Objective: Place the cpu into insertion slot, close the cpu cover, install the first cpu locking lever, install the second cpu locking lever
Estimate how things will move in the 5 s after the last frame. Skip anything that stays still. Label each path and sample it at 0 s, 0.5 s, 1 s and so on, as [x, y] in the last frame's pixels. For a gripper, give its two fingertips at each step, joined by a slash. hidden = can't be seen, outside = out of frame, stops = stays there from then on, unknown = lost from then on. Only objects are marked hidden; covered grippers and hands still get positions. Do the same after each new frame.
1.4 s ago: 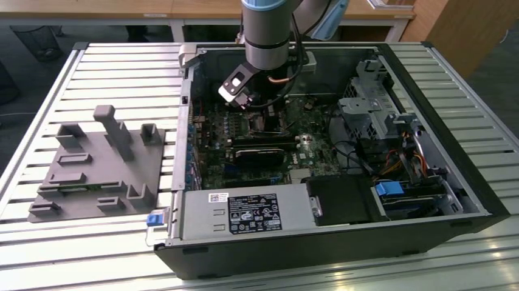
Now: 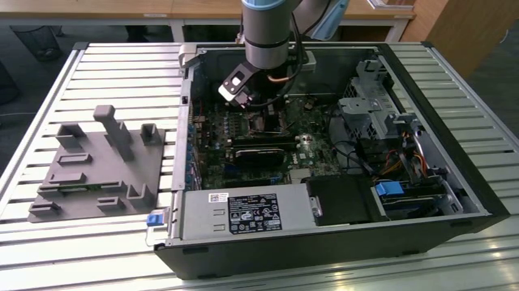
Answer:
gripper: [268, 137]/[266, 120] [268, 136]/[266, 120] [268, 136]/[266, 120] [268, 136]/[266, 119] [269, 134]/[266, 117] [269, 131]/[266, 114] [269, 130]/[266, 113] [269, 128]/[267, 114] [269, 127]/[268, 120] stops

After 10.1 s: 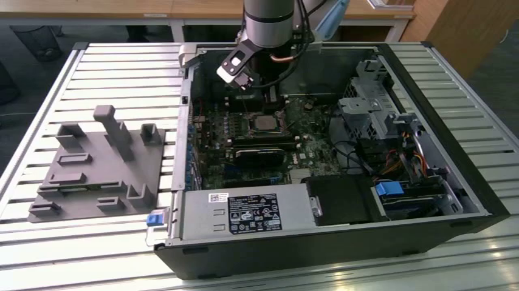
gripper: [269, 118]/[269, 118] [269, 117]/[269, 117] [269, 114]/[269, 114] [269, 111]/[269, 110] [269, 111]/[269, 111] [270, 112]/[270, 112] [273, 112]/[273, 112] [276, 112]/[276, 112] [276, 110]/[276, 110] [278, 110]/[278, 110] [284, 110]/[284, 109]

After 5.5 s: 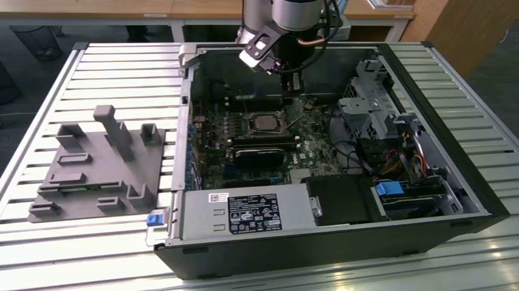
gripper: [286, 109]/[286, 109] [289, 109]/[289, 109] [294, 109]/[294, 109] [297, 109]/[297, 109] [299, 108]/[299, 108] [303, 108]/[303, 108] [306, 108]/[305, 108] stops

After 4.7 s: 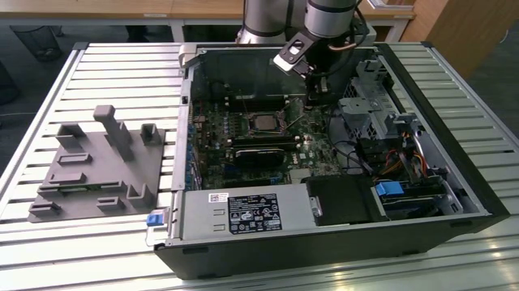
metal CPU locking lever: [294, 123] [293, 122] [292, 122] [291, 121] [290, 120] [289, 119] [287, 118] [285, 118] [283, 118] [275, 123] [268, 128]
gripper: [309, 110]/[309, 110] [307, 111]/[307, 111] [304, 111]/[304, 111] [303, 111]/[303, 111] [301, 111]/[301, 111] [299, 112]/[299, 111] [296, 112]/[296, 112] [292, 112]/[292, 112] [289, 113]/[289, 113] [286, 113]/[286, 113] [284, 114]/[284, 114]

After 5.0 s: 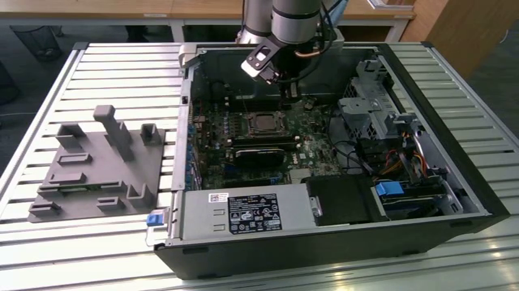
gripper: [284, 114]/[284, 114] [280, 115]/[280, 115] [275, 115]/[275, 115] [272, 116]/[272, 115] [269, 116]/[269, 116] [268, 116]/[268, 116] [268, 116]/[268, 116] [268, 115]/[268, 115] [268, 114]/[268, 114] [267, 113]/[267, 113] [268, 109]/[268, 109]

